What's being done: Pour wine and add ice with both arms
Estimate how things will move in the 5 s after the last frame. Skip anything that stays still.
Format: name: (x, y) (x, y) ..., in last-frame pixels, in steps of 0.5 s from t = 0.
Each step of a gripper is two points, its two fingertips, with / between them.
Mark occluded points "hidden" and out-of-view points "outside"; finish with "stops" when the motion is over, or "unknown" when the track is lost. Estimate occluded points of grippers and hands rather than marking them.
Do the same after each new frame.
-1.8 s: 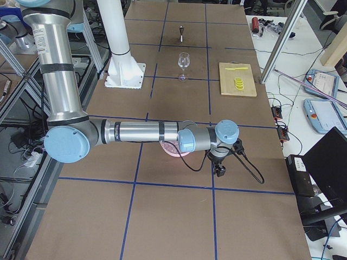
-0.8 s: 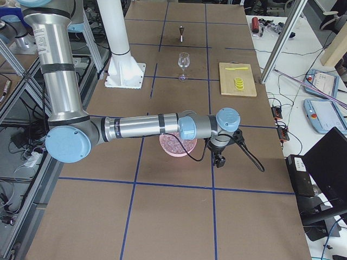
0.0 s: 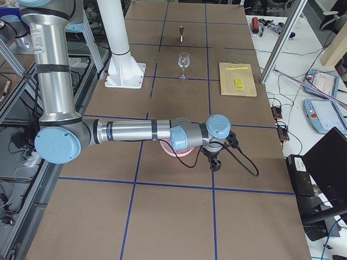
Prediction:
robot's left gripper: outside outside (193, 7)/(188, 12) (185, 13)/(180, 17) (182, 20)/(177, 24) (178, 26)/(174, 30) (177, 29)/(173, 33) (178, 28)/(175, 32) (179, 31)/(176, 35) (181, 31)/(179, 36) (181, 33)/(179, 37)
robot's right gripper: (202, 151)/(211, 167) (200, 149)/(209, 165) (197, 143)/(206, 160) (196, 140)/(203, 157) stops

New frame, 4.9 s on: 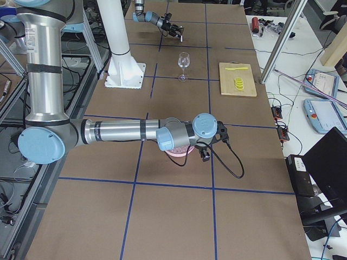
steel jigger: (182, 34) (182, 34) (182, 33) (182, 33) (183, 32) (184, 32) (186, 36) (187, 39) (187, 41) (188, 43) (188, 45)
robot's left gripper: (181, 33)/(179, 37) (182, 33)/(180, 37) (182, 35)/(181, 36) (182, 35)/(182, 36) (183, 33)/(182, 34) (185, 33)/(184, 34) (187, 37)/(186, 39) (189, 41)/(188, 43) (189, 43)/(188, 45) stops

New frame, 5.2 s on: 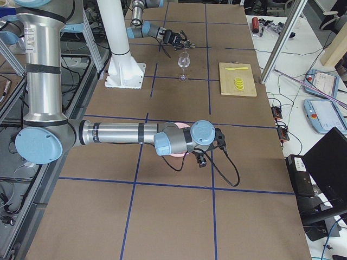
steel jigger: (189, 45) (189, 46) (189, 46) (189, 46) (189, 44) (189, 41) (190, 37) (189, 32) (187, 27) (185, 27) (183, 27)
robot's left gripper: (191, 45)/(190, 48) (191, 47)/(190, 50) (191, 47)/(190, 49) (191, 47)/(190, 49) (191, 46)/(190, 48) (192, 41)/(191, 43) (192, 38)/(190, 41) (190, 32)/(189, 35) (188, 28)/(187, 30) (184, 27)/(183, 29) (183, 29)/(182, 30)
robot's right gripper: (193, 144)/(199, 161) (193, 144)/(199, 161) (193, 144)/(199, 162) (193, 144)/(199, 161) (193, 144)/(199, 162) (193, 144)/(199, 161) (195, 143)/(200, 160) (197, 135)/(200, 152) (198, 133)/(201, 150) (197, 132)/(200, 149) (195, 130)/(198, 148)

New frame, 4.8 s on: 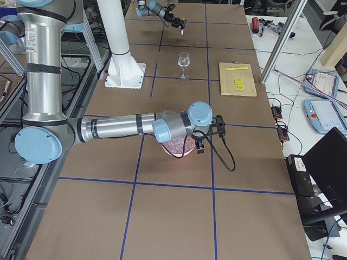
robot's left gripper: (183, 28)/(182, 29) (183, 29)/(182, 30) (182, 31)/(181, 32) (181, 32)/(180, 33) (181, 32)/(180, 33) (181, 31)/(179, 34) (181, 30)/(178, 34) (177, 31)/(174, 34) (175, 29)/(171, 32) (175, 19)/(170, 23) (181, 12)/(176, 16)
robot's right gripper: (196, 131)/(199, 148) (195, 130)/(198, 148) (195, 130)/(198, 147) (195, 130)/(198, 147) (195, 130)/(198, 147) (195, 130)/(198, 147) (195, 130)/(198, 147) (195, 130)/(198, 147) (195, 130)/(198, 147) (195, 124)/(197, 141) (190, 113)/(191, 130)

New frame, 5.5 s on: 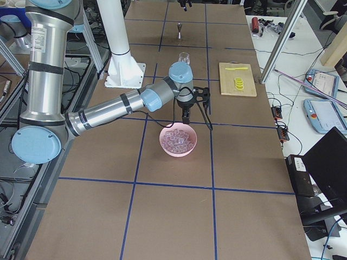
clear ice cube: (178, 141) (178, 141) (178, 141) (178, 141) (178, 141) (179, 138) (179, 110) (179, 80) (180, 60) (181, 56) (183, 52)
robot's left gripper: (189, 8)/(185, 12) (190, 7)/(186, 11) (190, 7)/(187, 10) (191, 6)/(188, 10) (191, 6)/(188, 9) (191, 6)/(188, 9) (191, 5)/(188, 8) (191, 5)/(188, 8) (191, 5)/(188, 8) stops
robot's right gripper: (189, 107)/(187, 123) (182, 115)/(179, 130) (181, 127)/(178, 140) (181, 132)/(178, 144) (181, 138)/(179, 144) (181, 136)/(180, 139) (186, 108)/(185, 111) (184, 73)/(183, 75) (177, 54)/(176, 57) (178, 51)/(177, 53) (182, 49)/(180, 52)

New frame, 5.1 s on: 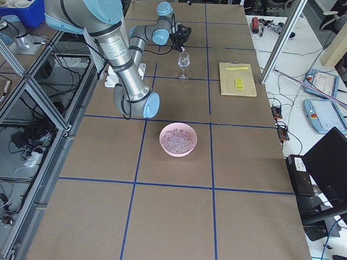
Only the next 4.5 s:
clear ice cube: (183, 51) hidden hidden hidden hidden hidden (184, 64) stops
robot's left gripper: (193, 2)/(189, 6) (191, 2)/(188, 5) (192, 2)/(189, 6) (192, 3)/(188, 8) (193, 4)/(190, 9) (193, 6)/(188, 9) (190, 6)/(186, 9) (192, 2)/(188, 6) outside outside
robot's right gripper: (182, 49)/(181, 52) (184, 47)/(180, 53) (187, 51)/(180, 63) (194, 74)/(189, 85) (205, 99)/(204, 112) (214, 127)/(215, 143) (214, 146)/(216, 165) stops

